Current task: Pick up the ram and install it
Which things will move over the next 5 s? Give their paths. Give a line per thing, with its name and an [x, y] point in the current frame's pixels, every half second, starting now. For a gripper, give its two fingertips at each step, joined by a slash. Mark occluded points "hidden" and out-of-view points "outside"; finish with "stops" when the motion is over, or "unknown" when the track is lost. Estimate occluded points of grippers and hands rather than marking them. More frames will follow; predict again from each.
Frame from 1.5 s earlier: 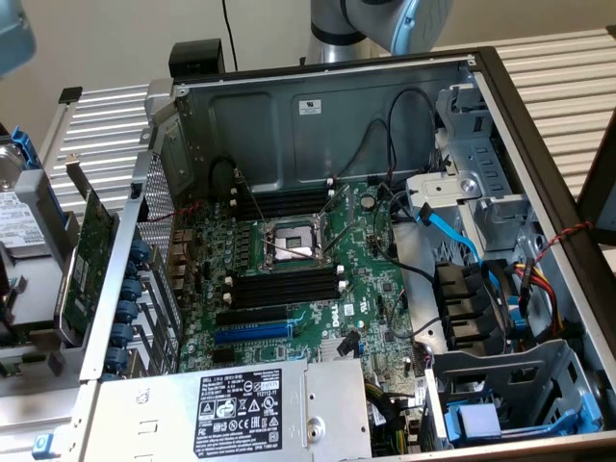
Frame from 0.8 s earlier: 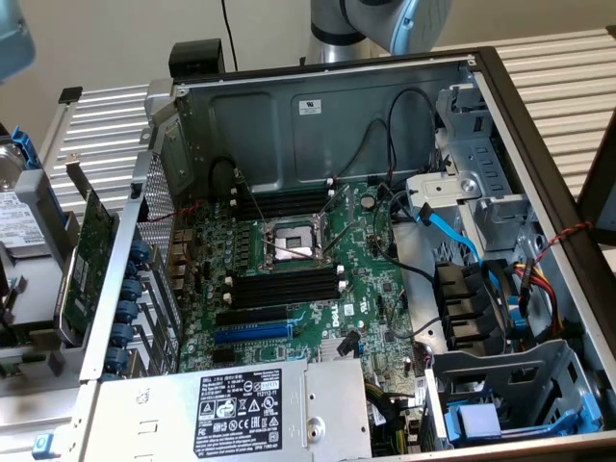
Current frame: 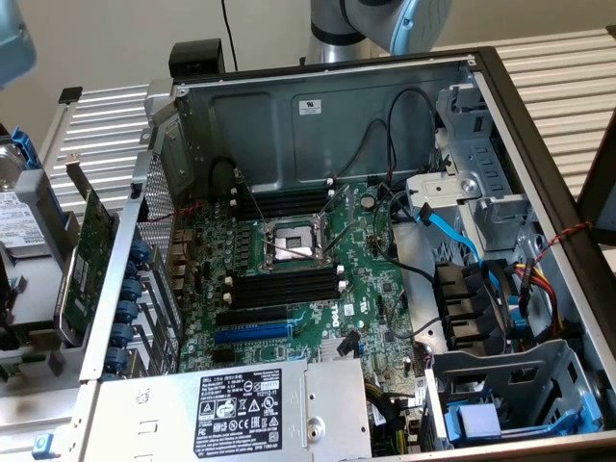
green RAM stick: [0, 340] [0, 340] [0, 340] [0, 340] [0, 340] [0, 339] [0, 333] [0, 322] [0, 306] [0, 285] [0, 266]

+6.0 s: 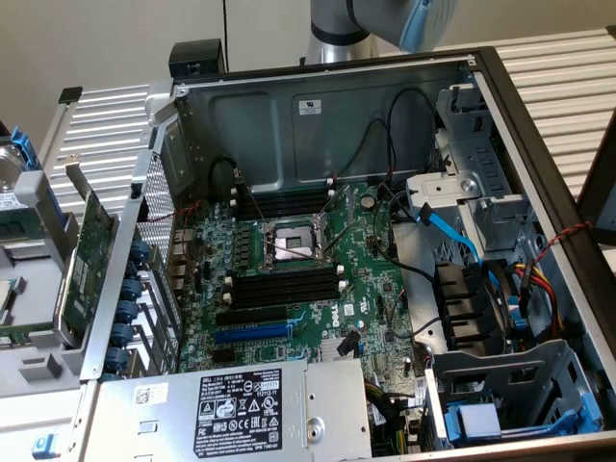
green RAM stick: [0, 230] [0, 217] [6, 207] [21, 198] [46, 192] [70, 187] [95, 181] [119, 176] [143, 170] [162, 162] [177, 148]
black robot gripper: outside outside [15, 207]/[18, 202] [39, 199]/[42, 193] [64, 193]/[67, 187] [89, 186]/[92, 181] [114, 181]/[117, 175] [140, 175]/[142, 169] [165, 170]/[167, 164] [185, 161]/[187, 155] [199, 147]/[201, 142]

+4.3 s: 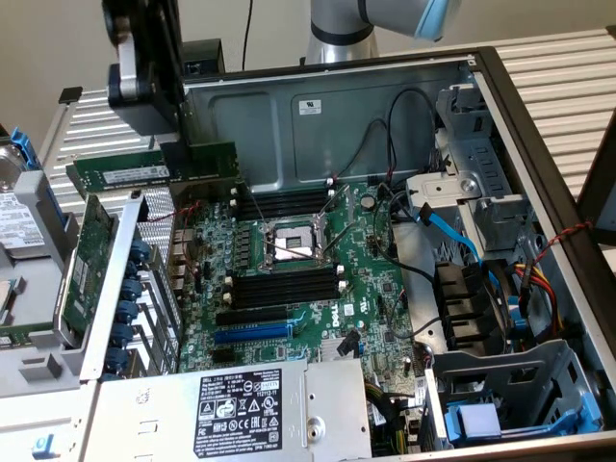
green RAM stick: [156, 167] [171, 154] [187, 141] [203, 128] [217, 122] [230, 115] [244, 108] [250, 106] [252, 106] [256, 106] [259, 111]
black robot gripper: [179, 167]/[181, 161] [193, 153]/[195, 147] [209, 140]/[210, 134] [224, 127]/[225, 121] [238, 120]/[239, 115] [252, 113]/[253, 108] [266, 107]/[267, 102] [272, 104]/[273, 99] [273, 104]/[274, 99] [276, 103]/[277, 98] [278, 108]/[279, 103]

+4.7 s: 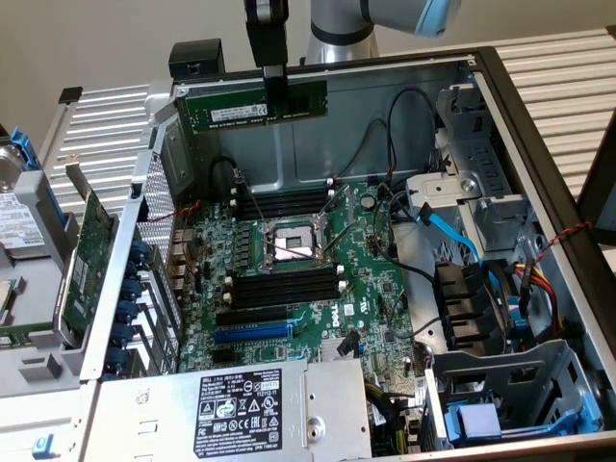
green RAM stick: [258, 106] [260, 114] [261, 122] [264, 128] [265, 132] [266, 140] [268, 149] [268, 159] [269, 166] stops
black robot gripper: [277, 103]/[278, 98] [279, 111]/[279, 106] [280, 120]/[281, 115] [282, 125]/[283, 120] [283, 129]/[284, 124] [283, 137]/[284, 132] [284, 147]/[285, 142] [285, 157]/[286, 152] [286, 164]/[287, 159] stops

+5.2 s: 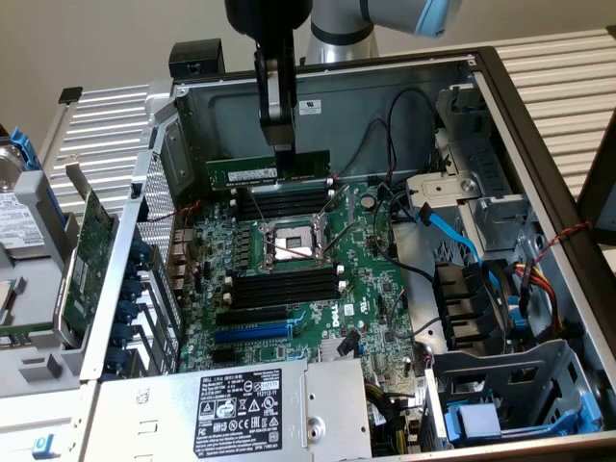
green RAM stick: [269, 170] [270, 178] [270, 184] [272, 191] [274, 198] [276, 203] [277, 206] [278, 210] [278, 216] [279, 222] [279, 228]
black robot gripper: [286, 168]/[287, 164] [286, 176]/[287, 171] [286, 182]/[287, 178] [288, 189]/[289, 184] [292, 196]/[292, 192] [293, 201]/[293, 196] [293, 204]/[293, 199] [294, 208]/[294, 203] [295, 214]/[295, 209] [295, 220]/[295, 215] [295, 226]/[295, 221]

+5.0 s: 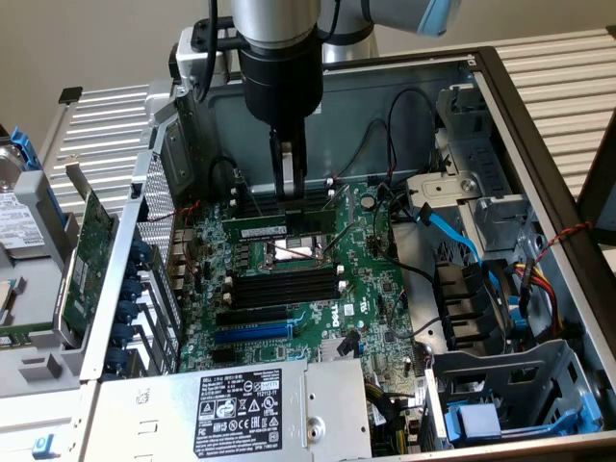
green RAM stick: [279, 228] [279, 230] [280, 232] [280, 233] [280, 233] [280, 233] [280, 235] [280, 237] [281, 241] [281, 247] [282, 252]
black robot gripper: [295, 226]/[295, 221] [295, 228]/[295, 223] [295, 230]/[295, 225] [295, 231]/[295, 226] [295, 231]/[295, 226] [295, 231]/[295, 227] [295, 233]/[295, 228] [295, 235]/[295, 230] [296, 239]/[296, 234] [296, 246]/[296, 241] [296, 251]/[296, 246]

